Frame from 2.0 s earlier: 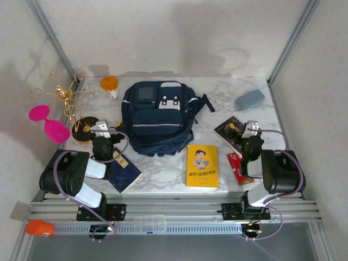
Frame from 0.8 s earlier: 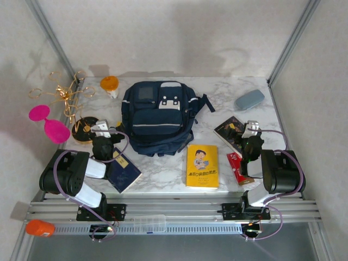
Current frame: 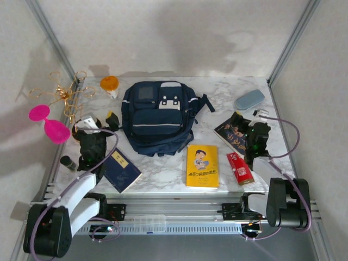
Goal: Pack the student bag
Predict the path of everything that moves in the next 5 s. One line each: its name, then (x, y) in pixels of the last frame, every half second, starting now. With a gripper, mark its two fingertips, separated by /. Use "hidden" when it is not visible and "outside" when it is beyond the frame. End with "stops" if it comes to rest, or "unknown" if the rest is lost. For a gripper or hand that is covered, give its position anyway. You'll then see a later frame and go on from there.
navy blue backpack: (160, 117) (160, 117) (160, 117) (160, 117) (161, 116) (170, 110) (169, 117) (169, 118) (170, 116) (170, 113) (183, 106)
left gripper: (110, 111)/(94, 115) (113, 116)/(91, 121) (144, 132)/(121, 130) (156, 139)/(141, 135) (158, 137)/(153, 137) (155, 123)/(151, 123) (146, 121)/(141, 120) (150, 123)/(132, 119) (161, 130)/(148, 126) (170, 131)/(163, 130) (174, 119)/(171, 119)
right gripper: (235, 112)/(238, 115) (229, 119)/(236, 123) (203, 126)/(211, 136) (185, 122)/(195, 133) (185, 124)/(189, 129) (184, 119)/(185, 122) (166, 133)/(168, 137) (185, 129)/(196, 141) (192, 129)/(200, 138) (194, 125)/(199, 131) (194, 120)/(197, 125)

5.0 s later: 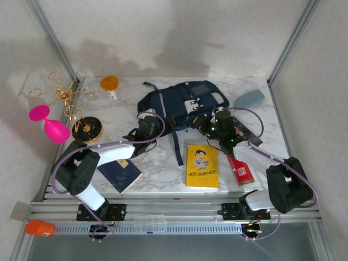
left gripper: (174, 119)/(171, 119) (178, 128)/(174, 128) (189, 145)/(184, 143) (190, 135)/(183, 133) (188, 131)/(184, 130) (183, 131)/(180, 130) (174, 134)/(171, 133) (174, 134)/(171, 133) (178, 133)/(174, 129) (176, 127)/(172, 124) (172, 126)/(170, 124)
right gripper: (194, 120)/(197, 125) (193, 121)/(196, 126) (193, 121)/(196, 126) (194, 122)/(197, 127) (195, 122)/(197, 127) (195, 121)/(197, 126) (196, 113)/(198, 117) (197, 107)/(200, 112) stops

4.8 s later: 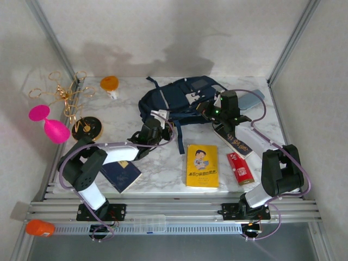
navy blue backpack: (184, 102) (182, 102) (179, 102) (180, 103) (180, 103) (182, 104) (184, 105) (185, 107) (185, 107) (189, 106) (193, 105)
left gripper: (172, 125)/(169, 123) (173, 128)/(171, 126) (175, 131)/(172, 129) (175, 133)/(173, 130) (176, 134)/(173, 131) (167, 132)/(165, 130) (166, 134)/(164, 132) (168, 137)/(166, 134) (168, 137)/(166, 135) (173, 136)/(170, 134) (179, 135)/(175, 132)
right gripper: (197, 106)/(200, 110) (198, 105)/(204, 114) (199, 104)/(208, 117) (188, 116)/(200, 134) (186, 120)/(194, 134) (191, 117)/(196, 124) (196, 116)/(204, 125) (199, 116)/(213, 131) (183, 121)/(195, 139) (184, 121)/(191, 135) (190, 119)/(193, 127)

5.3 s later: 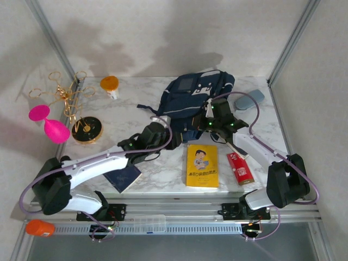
left gripper: (182, 135)/(178, 131) (177, 137)/(173, 132) (172, 138)/(169, 133) (174, 138)/(171, 133) (180, 135)/(178, 131) (186, 132)/(185, 129) (185, 130)/(184, 127) (183, 129)/(182, 127) (181, 131)/(180, 129) (179, 133)/(178, 130) (179, 135)/(178, 132)
right gripper: (193, 119)/(194, 123) (192, 118)/(193, 123) (191, 118)/(192, 122) (191, 117)/(192, 122) (191, 116)/(192, 120) (192, 114)/(192, 119) (192, 114)/(193, 118) (193, 114)/(195, 119) (194, 116)/(202, 127) (195, 119)/(209, 135) (190, 127)/(199, 141)

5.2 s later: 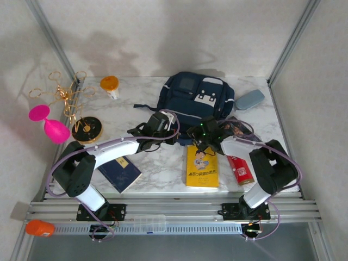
navy blue backpack: (195, 106) (188, 105) (191, 107) (191, 107) (191, 107) (192, 107) (192, 107) (193, 108) (193, 109) (186, 108) (180, 108)
left gripper: (179, 135)/(178, 133) (165, 142)/(164, 139) (170, 141)/(168, 137) (181, 137)/(180, 133) (190, 133)/(189, 130) (187, 134)/(186, 130) (184, 134)/(183, 131) (181, 136)/(180, 133) (180, 138)/(179, 135) (174, 140)/(173, 137) (168, 143)/(167, 140)
right gripper: (188, 130)/(195, 144) (182, 129)/(184, 134) (193, 127)/(194, 132) (193, 127)/(194, 132) (193, 127)/(194, 131) (195, 125)/(196, 130) (197, 124)/(197, 128) (198, 123)/(206, 133) (194, 126)/(206, 143) (187, 128)/(194, 140) (189, 127)/(191, 132)

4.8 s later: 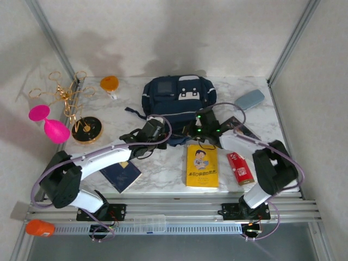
navy blue backpack: (178, 108) (183, 108) (183, 108) (183, 108) (183, 108) (183, 108) (183, 108) (184, 108) (182, 108) (170, 108) (171, 108)
left gripper: (167, 141)/(166, 139) (169, 146)/(168, 141) (188, 139)/(186, 135) (188, 139)/(187, 135) (186, 138)/(185, 135) (174, 135)/(173, 132) (164, 132)/(164, 130) (161, 127)/(161, 125) (156, 120)/(156, 118) (150, 121)/(149, 117) (152, 126)/(149, 119)
right gripper: (183, 128)/(185, 134) (198, 126)/(200, 130) (198, 126)/(200, 130) (198, 126)/(199, 130) (198, 125)/(199, 130) (199, 124)/(200, 128) (200, 123)/(201, 127) (199, 124)/(200, 129) (194, 125)/(195, 129) (188, 126)/(190, 131) (200, 128)/(202, 136)

